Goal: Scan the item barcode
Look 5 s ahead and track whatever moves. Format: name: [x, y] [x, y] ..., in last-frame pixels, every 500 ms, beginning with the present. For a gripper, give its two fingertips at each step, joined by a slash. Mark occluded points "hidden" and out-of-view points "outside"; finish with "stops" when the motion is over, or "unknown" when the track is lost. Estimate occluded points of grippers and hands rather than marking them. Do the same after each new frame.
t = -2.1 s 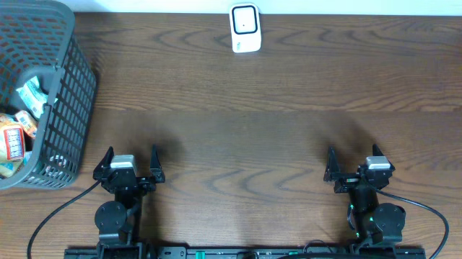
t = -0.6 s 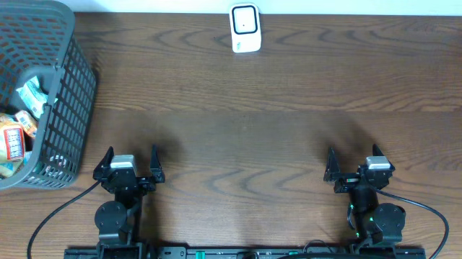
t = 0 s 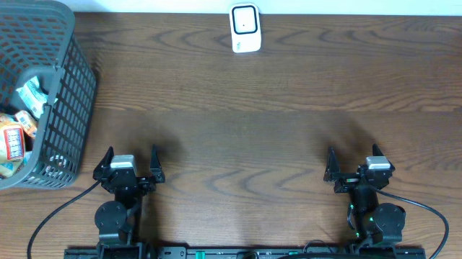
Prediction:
robot's left gripper: [113, 148]/[152, 146] [113, 148]/[152, 146] [114, 148]/[152, 146] [149, 143]/[177, 150] [132, 132]/[165, 153] [97, 77]/[145, 89] [43, 24]/[107, 23] outside outside outside outside

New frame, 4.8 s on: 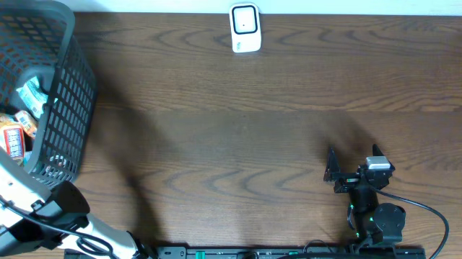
robot's left gripper: outside outside outside outside outside outside outside outside outside outside/[21, 126] outside/[14, 127]

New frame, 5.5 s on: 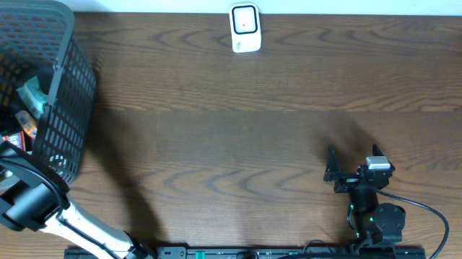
small orange packet: [27, 124] [27, 124] [27, 124] [27, 124] [27, 124] [27, 124] [27, 124] [27, 124] hidden [32, 119] [34, 118]
robot's left gripper: outside/[8, 135] outside/[20, 138] outside/[26, 141] outside/[23, 141] outside/[15, 133] outside/[8, 147] outside/[21, 148] outside/[24, 154] outside/[29, 132] outside/[21, 137] outside/[27, 146]

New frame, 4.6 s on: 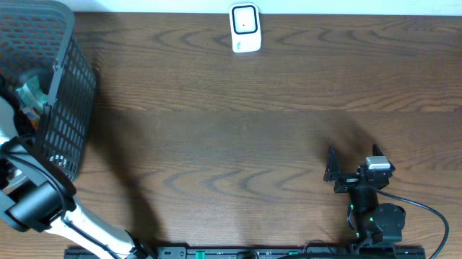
yellow and white snack bag: hidden hidden hidden [16, 131] [11, 104] [17, 63] [25, 40] [88, 56] [165, 81] [241, 106] [256, 117]
small orange packet: [32, 119] [34, 117] [41, 119] [45, 121] stops
robot's left gripper: outside/[20, 140] [2, 160]/[32, 151] [19, 156]/[21, 155] [16, 121]/[18, 120] outside outside outside [132, 20]/[135, 19] [212, 77]/[214, 76] [247, 106]/[249, 105] [234, 99]/[259, 95]

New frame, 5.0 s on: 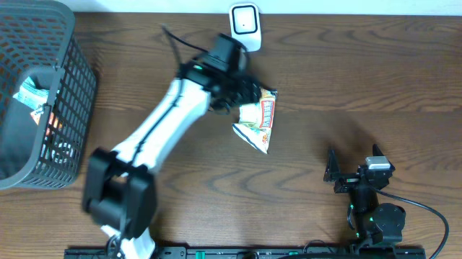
robot's left gripper: [234, 99]/[259, 95] [147, 42]/[178, 33] [127, 40]/[165, 31] [83, 4]/outside outside outside outside outside outside outside outside

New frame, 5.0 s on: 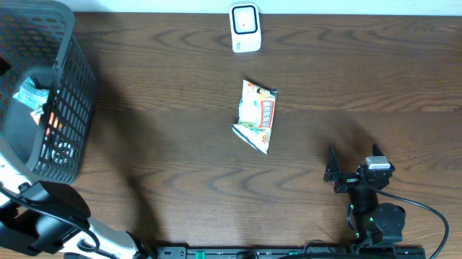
robot's left gripper: outside outside [4, 89]/[41, 77] [17, 88]/[51, 77] [18, 96]/[49, 80] [20, 96]/[49, 78] [20, 95]/[48, 77] [20, 95]/[48, 77] [18, 91]/[44, 71] [29, 103]/[52, 83] [35, 100]/[37, 99]

